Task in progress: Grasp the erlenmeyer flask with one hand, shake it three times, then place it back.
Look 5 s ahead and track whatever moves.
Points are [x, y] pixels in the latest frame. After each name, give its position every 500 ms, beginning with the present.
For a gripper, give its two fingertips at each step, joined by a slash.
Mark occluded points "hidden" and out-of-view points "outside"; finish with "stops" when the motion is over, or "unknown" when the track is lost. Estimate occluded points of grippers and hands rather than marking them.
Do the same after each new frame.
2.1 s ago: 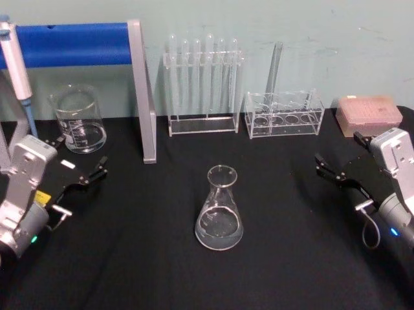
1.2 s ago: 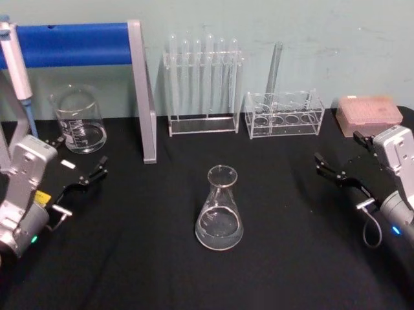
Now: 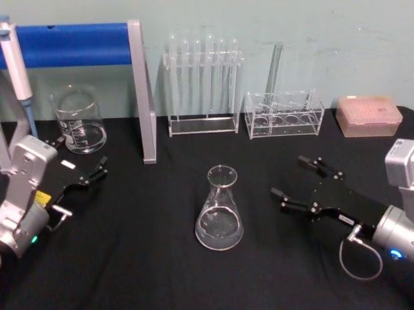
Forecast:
glass erlenmeyer flask: [219, 211] [219, 211] [219, 211] [219, 211] [219, 211] [219, 211] [219, 211] [219, 210] [220, 210] [220, 209] [225, 190]
robot's right gripper: [276, 192]/[302, 162] [250, 210]/[271, 175] [230, 207]/[250, 173] [217, 206]/[237, 172] [211, 200]/[231, 167] [208, 199]/[227, 166] [208, 199]/[227, 166] [208, 198]/[227, 167] [212, 191]/[222, 173] [213, 189]/[222, 174] [220, 168]/[231, 154]

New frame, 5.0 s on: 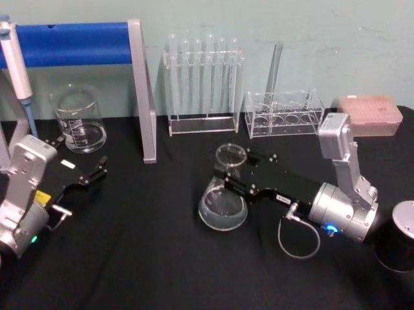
glass erlenmeyer flask: [225, 190] [237, 180] [248, 171] [260, 161] [247, 164] [234, 167] [225, 169] [225, 170] [224, 172] [238, 169] [262, 163]
robot's right gripper: [220, 168]/[231, 154] [255, 129]/[272, 119] [298, 124]/[317, 118] [262, 132]/[280, 122] [172, 172]/[185, 155] [183, 163]/[197, 147] [269, 130]/[287, 120] [326, 127]/[346, 121] [257, 135]/[274, 125] [178, 163]/[192, 147] [208, 147]/[224, 134]

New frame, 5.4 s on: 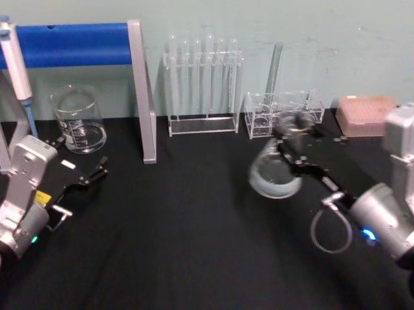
glass erlenmeyer flask: [281, 158] [253, 166] [224, 174] [237, 173] [277, 168] [317, 162] [290, 168] [247, 177] [212, 186] [210, 193] [213, 203]
robot's right gripper: [289, 129]/[308, 120] [327, 129]/[347, 123] [239, 142]/[255, 130] [187, 161]/[201, 146] [249, 140]/[266, 128] [323, 133]/[342, 126] [285, 137]/[303, 128] [212, 158]/[227, 145] [206, 161]/[220, 147] [203, 170]/[216, 156] [206, 181]/[218, 167]

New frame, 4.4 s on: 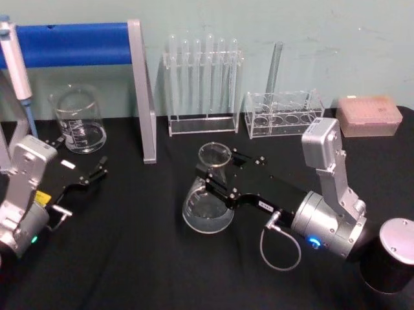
glass erlenmeyer flask: [210, 191] [212, 201] [215, 209] [214, 214] [215, 216] stops
robot's right gripper: [203, 168]/[216, 154] [205, 179]/[217, 164] [209, 188]/[220, 173] [207, 192]/[218, 178] [207, 195]/[218, 181] [207, 197]/[218, 182] [207, 197]/[218, 182] [207, 197]/[218, 183] [202, 205]/[223, 177] [201, 207]/[225, 175] [202, 209]/[226, 177]

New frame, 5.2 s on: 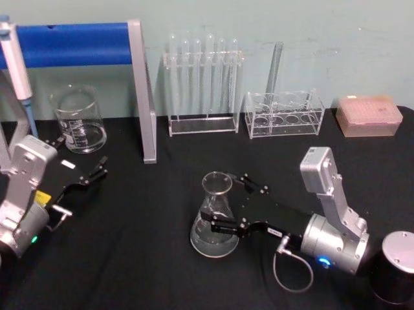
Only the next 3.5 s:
robot's right gripper: [206, 212]/[230, 180] [233, 221]/[258, 188] [275, 180]/[308, 157] [280, 160]/[315, 144] [278, 171]/[312, 156] stops

